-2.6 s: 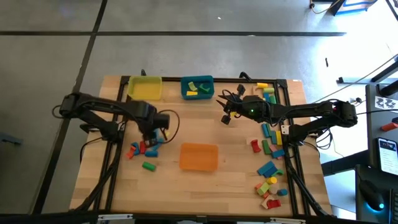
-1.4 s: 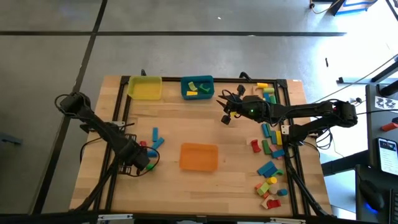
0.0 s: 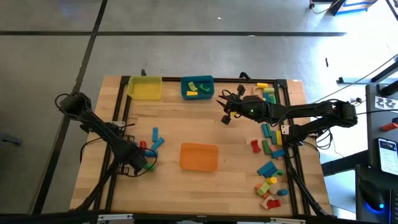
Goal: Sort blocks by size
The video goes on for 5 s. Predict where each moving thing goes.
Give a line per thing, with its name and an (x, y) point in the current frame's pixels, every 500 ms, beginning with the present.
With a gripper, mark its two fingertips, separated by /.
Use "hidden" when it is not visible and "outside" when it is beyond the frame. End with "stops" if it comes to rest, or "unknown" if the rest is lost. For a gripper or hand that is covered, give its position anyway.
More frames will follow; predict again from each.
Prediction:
small orange-red arch block: hidden hidden hidden hidden hidden (191, 78) hidden hidden hidden hidden (185, 89)
robot's left gripper: (125, 156)/(125, 157) (129, 156)/(128, 157) (150, 146)/(150, 147) (177, 127)/(177, 128) (189, 95)/(189, 97) (189, 84)/(189, 85) (187, 89)/(187, 90) (187, 89)/(187, 90) (187, 88)/(187, 91) (186, 84)/(187, 88) (181, 85)/(183, 89)

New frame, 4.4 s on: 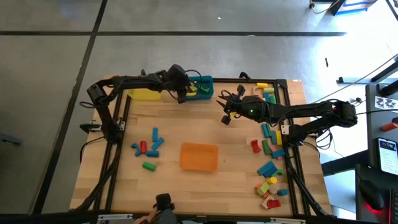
robot's left gripper: (186, 85)/(187, 90) (183, 82)/(184, 87) (171, 101)/(172, 106) (153, 120)/(154, 125) (147, 134)/(147, 139) (141, 141)/(140, 147) (136, 144)/(134, 148) (136, 144)/(134, 149) (137, 146)/(135, 151) (137, 150)/(137, 150) (135, 149)/(135, 150)

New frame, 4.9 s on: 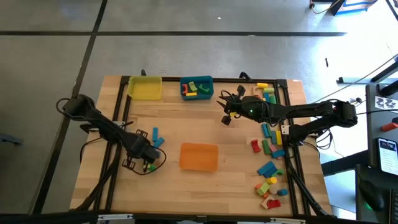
small blue arch block: hidden hidden (171, 127) (185, 93) (190, 82) (190, 85) stops
robot's left gripper: (135, 150)/(135, 150) (146, 143)/(145, 144) (172, 124)/(172, 124) (183, 90)/(183, 91) (187, 79)/(187, 79) (188, 82)/(188, 83) (186, 84)/(187, 86) (186, 82)/(188, 85) (184, 90)/(186, 94) (183, 95)/(184, 99) (182, 97)/(182, 102)
robot's right gripper: (217, 101)/(219, 97) (217, 101)/(219, 97) (217, 101)/(219, 97) (217, 101)/(219, 97) (217, 101)/(219, 97) (217, 101)/(219, 97) (217, 101)/(219, 97) (217, 101)/(219, 97) (219, 100)/(222, 96) (225, 94)/(228, 91) (237, 126)/(239, 123)

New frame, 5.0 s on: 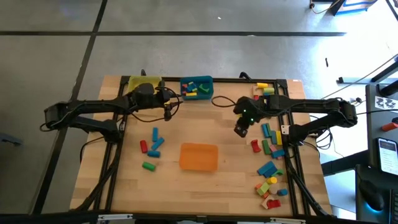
red arch block: (256, 146) (256, 146) hidden hidden (253, 146) (251, 146) (246, 144) (236, 132) (223, 114) (215, 98) (207, 85)
robot's right gripper: (237, 126)/(239, 123) (248, 135)/(251, 129) (254, 144)/(255, 136) (255, 144)/(255, 138) (255, 144)/(256, 139) (254, 143)/(254, 141) (247, 142)/(247, 140) (239, 130)/(239, 129) (226, 109)/(227, 108) (216, 91)/(217, 90) (211, 83)/(212, 82)

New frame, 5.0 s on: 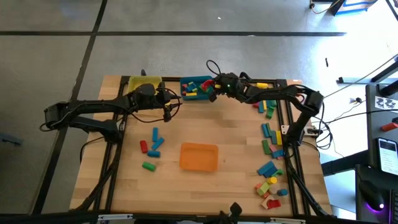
red arch block: (207, 85) (206, 87) (202, 93) stops
robot's right gripper: (211, 83)/(212, 82) (210, 85)/(211, 84) (210, 85)/(213, 82) (228, 85)/(232, 81) (247, 96)/(252, 93) (254, 100)/(262, 98) (255, 100)/(262, 98) (254, 101)/(261, 100) (253, 103)/(260, 102) (254, 103)/(258, 102) (252, 100)/(256, 99)

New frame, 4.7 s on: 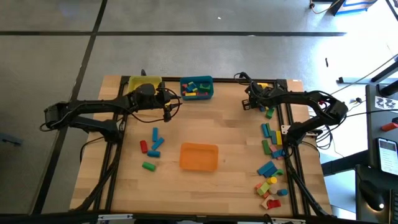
red block: hidden hidden (218, 83) (215, 83) (208, 83) (205, 88) stops
robot's right gripper: (253, 103)/(258, 102) (245, 96)/(249, 95) (222, 87)/(225, 84) (208, 84)/(211, 81) (204, 85)/(208, 83) (204, 88)/(209, 83) (218, 81)/(225, 74) (243, 83)/(252, 78) (250, 89)/(259, 87) (250, 91)/(258, 89) (248, 94)/(256, 92)

